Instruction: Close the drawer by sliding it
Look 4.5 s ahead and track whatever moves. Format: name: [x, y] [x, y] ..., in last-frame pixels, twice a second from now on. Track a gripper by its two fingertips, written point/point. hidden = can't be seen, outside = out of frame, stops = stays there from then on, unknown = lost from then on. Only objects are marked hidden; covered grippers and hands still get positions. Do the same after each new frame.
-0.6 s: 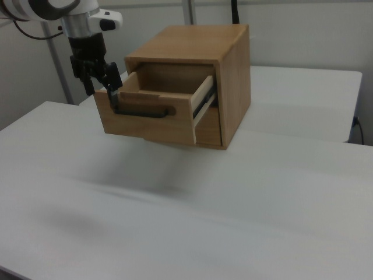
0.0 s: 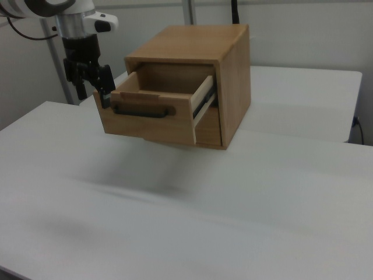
wooden drawer with black handle: [159, 101] [159, 101] [159, 101] [160, 101] [168, 91] [177, 81] [180, 77] [184, 73] [186, 71] [186, 71]
gripper: [107, 107]/[86, 100] [107, 110]/[85, 104] [100, 124]/[96, 123] [128, 126]/[128, 126] [147, 111]/[147, 111] [160, 103]/[158, 103] [162, 97]/[161, 96] [168, 93]/[167, 93] [161, 99]/[160, 98] [119, 104]/[104, 101]

